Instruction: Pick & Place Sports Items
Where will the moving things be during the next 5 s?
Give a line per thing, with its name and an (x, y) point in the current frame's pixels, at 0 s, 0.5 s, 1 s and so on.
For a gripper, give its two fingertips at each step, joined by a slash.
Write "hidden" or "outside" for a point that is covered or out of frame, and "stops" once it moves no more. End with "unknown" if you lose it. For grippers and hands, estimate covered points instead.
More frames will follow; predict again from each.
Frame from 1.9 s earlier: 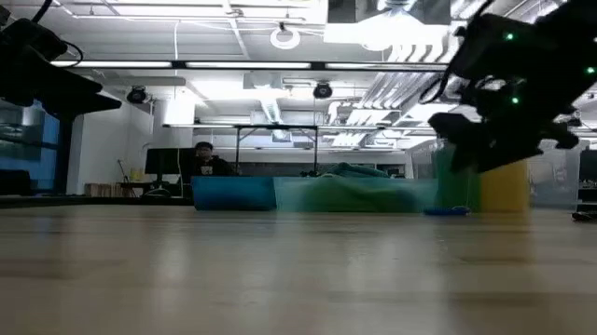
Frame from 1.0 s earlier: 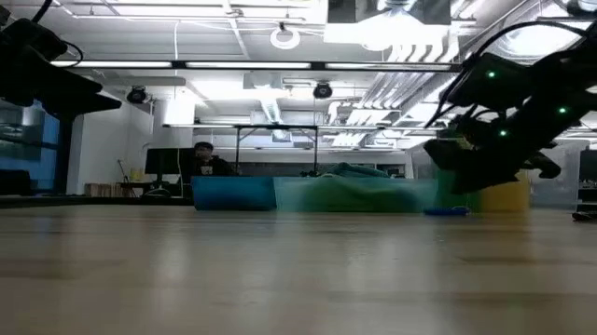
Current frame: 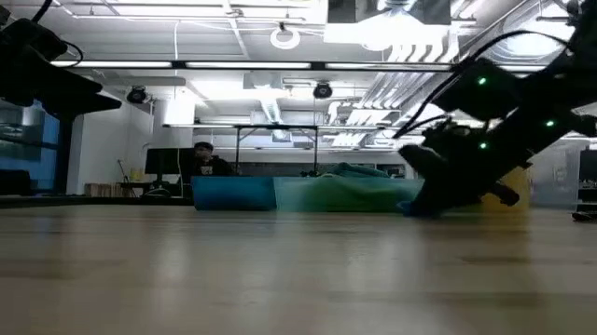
blue grip ring: (419, 209) (434, 212) (449, 215) (463, 218) (474, 216) (462, 211) (396, 157) (330, 103) (296, 100) (269, 110) (256, 122)
right gripper: (409, 214)/(420, 212) (427, 210)/(437, 210) (445, 206)/(455, 208) (467, 209)/(477, 211) (484, 212)/(493, 215) (463, 206)/(471, 208) (399, 151)/(406, 153) (335, 97)/(340, 98) (301, 93)/(306, 95) (274, 102)/(279, 104) (259, 116)/(265, 117)

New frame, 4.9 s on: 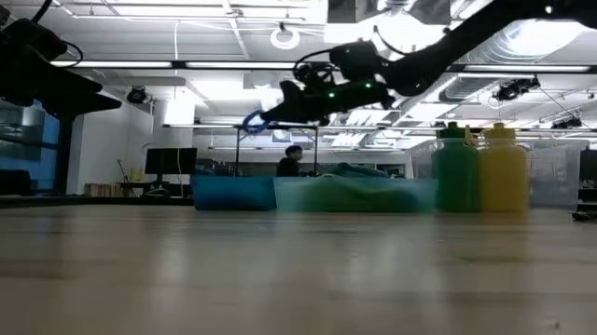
right gripper: (260, 115)/(265, 116) (254, 117)/(264, 120) (267, 105)/(281, 107) (306, 96)/(324, 98) (361, 94)/(383, 95) (442, 103)/(465, 103) (522, 112)/(548, 111) (578, 141)/(595, 139) (589, 189)/(595, 186) (591, 209)/(595, 207) (592, 214)/(595, 213)

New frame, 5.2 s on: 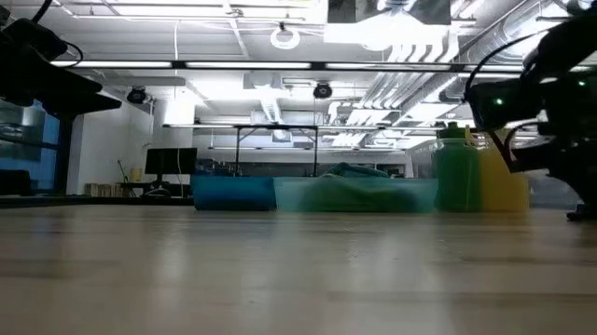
black grip ring: (588, 216) (478, 154) (348, 74) (265, 54) (232, 103) (241, 125) hidden hidden hidden hidden hidden
right gripper: (591, 213)/(595, 212) (485, 146)/(493, 147) (357, 66)/(363, 68) (268, 47)/(273, 50) (233, 97)/(238, 99) (239, 119)/(245, 121) (239, 129)/(250, 134) (231, 111)/(244, 117) (230, 49)/(239, 58) (273, 13)/(278, 26) (348, 37)/(348, 46)

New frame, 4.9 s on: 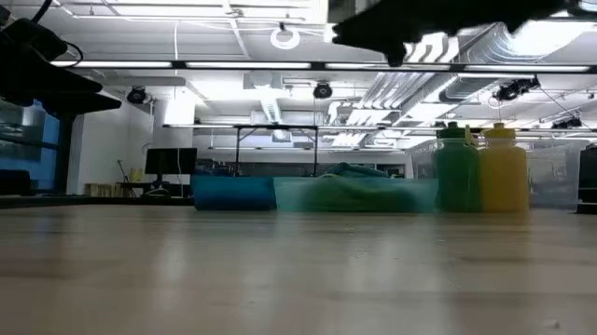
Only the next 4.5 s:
right gripper: (332, 29)/(332, 40) (410, 68)/(410, 72) (455, 71)/(456, 75) (495, 72)/(497, 76) (515, 72)/(518, 76) stops

